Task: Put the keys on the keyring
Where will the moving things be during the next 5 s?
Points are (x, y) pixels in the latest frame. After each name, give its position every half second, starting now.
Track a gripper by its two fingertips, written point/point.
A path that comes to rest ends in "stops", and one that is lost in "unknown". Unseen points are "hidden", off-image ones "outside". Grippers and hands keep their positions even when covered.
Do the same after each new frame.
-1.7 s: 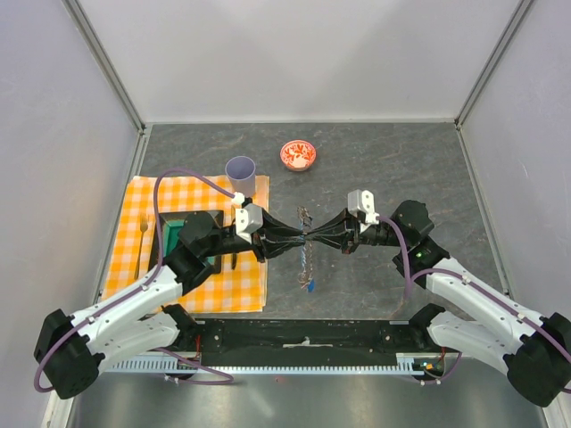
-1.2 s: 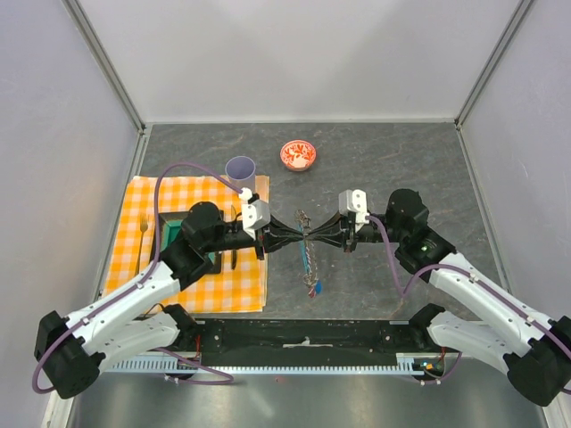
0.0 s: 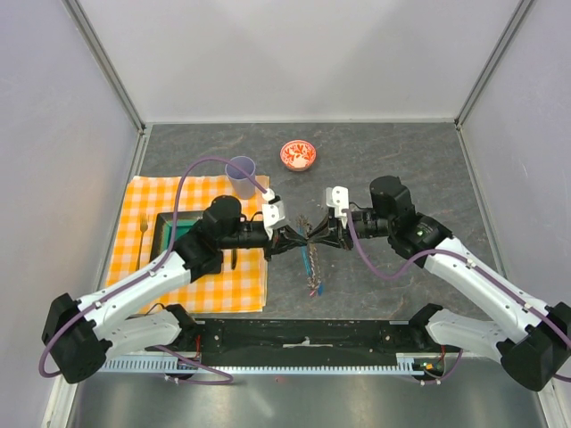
large keyring with blue handle: (310, 253) (307, 249) (304, 245) (304, 245) (303, 248) (308, 253) (319, 262) (327, 268) stops
robot's left gripper: (307, 242)/(307, 242) (301, 240)/(301, 240) (303, 234)/(303, 234) (304, 235)/(304, 235) (305, 237)/(305, 237) (258, 202)/(272, 216) (224, 203)/(242, 213) (223, 204)/(240, 214) (225, 205)/(243, 215) stops
robot's right gripper: (308, 238)/(308, 236) (316, 226)/(318, 219) (313, 235)/(313, 229) (310, 233)/(310, 228) (307, 234)/(307, 234) (323, 229)/(323, 229) (315, 236)/(315, 236) (308, 253)/(308, 253) (303, 255)/(303, 255) (298, 247)/(300, 244) (304, 258)/(306, 254)

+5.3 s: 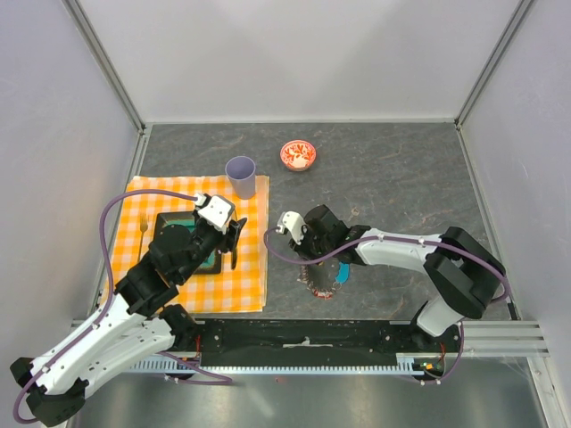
robot's left gripper: (230, 207)/(246, 217) (230, 207)/(246, 218) (231, 208)/(247, 219) (230, 209)/(246, 220) (231, 211)/(247, 222) (234, 212)/(249, 223) (274, 235)/(284, 249) (309, 249)/(313, 258) (311, 255)/(314, 260) stops
robot's right gripper: (301, 255)/(303, 252) (303, 257)/(305, 254) (304, 251)/(304, 251) (308, 253)/(308, 253) (310, 256)/(312, 250) (316, 261)/(318, 258) (340, 220)/(353, 214) (356, 220)/(381, 216) (366, 218)/(392, 217) stops

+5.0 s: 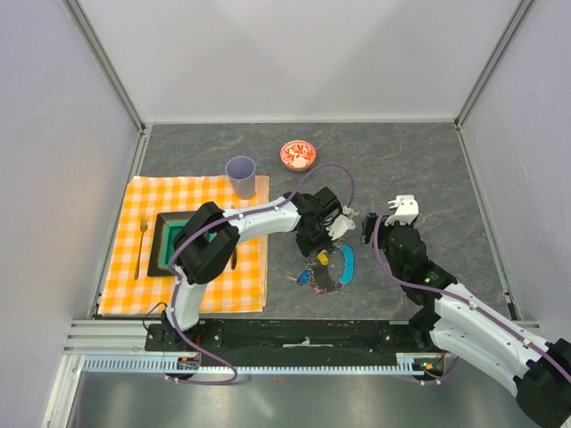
large keyring with blue handle: (330, 266) (326, 269) (324, 269) (325, 262) (312, 247) (321, 244) (319, 242) (321, 244) (323, 243) (322, 237) (320, 241)
robot's left gripper: (311, 260)/(311, 260) (309, 260)/(309, 260) (306, 262)/(306, 262) (316, 245)/(316, 245) (318, 237)/(318, 237) (321, 231)/(321, 231) (321, 231)/(321, 231) (322, 232)/(322, 232) (324, 232)/(324, 232) (318, 224)/(321, 231) (315, 229)/(318, 236)
robot's right gripper: (365, 219)/(390, 218) (359, 221)/(384, 218) (342, 228)/(364, 220) (326, 243)/(341, 232) (326, 242)/(335, 234) (325, 235)/(332, 228) (324, 233)/(330, 227) (324, 231)/(328, 226) (324, 229)/(324, 229) stops

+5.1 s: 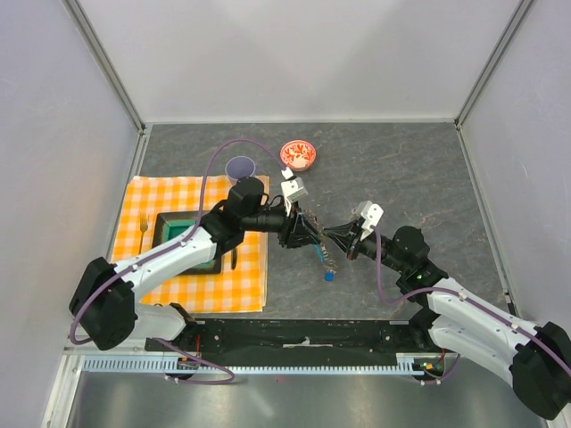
large keyring with blue handle: (319, 243) (321, 243) (319, 244) (318, 246) (316, 247) (315, 247) (314, 249) (312, 250) (309, 251) (301, 248) (292, 252)
robot's left gripper: (318, 233)/(320, 240) (319, 235)/(321, 241) (315, 228)/(319, 236) (315, 232)/(319, 239) (313, 229)/(317, 235) (313, 228)/(317, 236) (314, 237)/(316, 245) (314, 240)/(314, 242) (313, 242)/(313, 242) (303, 240)/(303, 240) (293, 243)/(293, 243)
robot's right gripper: (323, 230)/(323, 230) (323, 231)/(323, 231) (321, 231)/(321, 231) (320, 231)/(320, 231) (320, 231)/(320, 231) (318, 233)/(318, 233) (317, 235)/(317, 235) (316, 237)/(316, 237) (315, 238)/(315, 238) (317, 235)/(325, 224) (338, 216)/(362, 208)

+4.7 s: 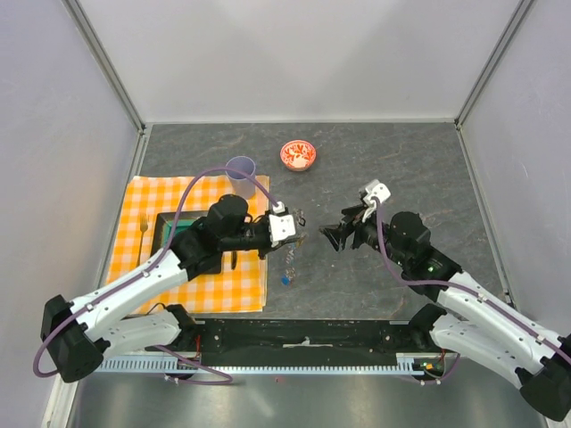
large keyring with blue handle: (294, 245) (291, 258) (290, 255) (290, 254) (290, 254) (290, 254) (290, 254) stops
small silver key: hidden (353, 213) (353, 213) (353, 214) (352, 215) (352, 215) (350, 216) (337, 221) (324, 226) (312, 232) (308, 240)
robot's left gripper: (297, 238)/(297, 238) (293, 249)/(293, 249) (291, 245)/(291, 245) (291, 245)/(291, 245) (291, 245)/(291, 245) (291, 246)/(291, 246) stops
robot's right gripper: (322, 226)/(342, 210) (349, 213)/(371, 209) (352, 209)/(367, 208) (356, 208)/(360, 207) (356, 205)/(359, 205) (356, 205)/(358, 205) (358, 206)/(358, 206) (354, 192)/(354, 192) (326, 212)/(326, 212) (312, 231)/(312, 231) (308, 239)/(308, 239)

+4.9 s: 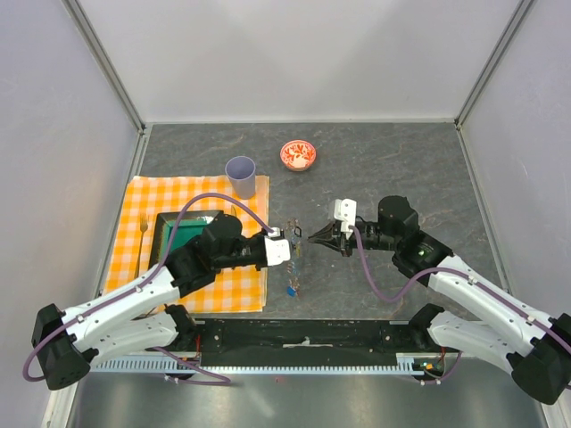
large keyring with blue handle: (294, 256) (298, 257) (301, 253) stops
robot's left gripper: (295, 247)/(295, 247) (300, 247)/(300, 247) (303, 244)/(303, 244) (304, 246)/(304, 246) stops

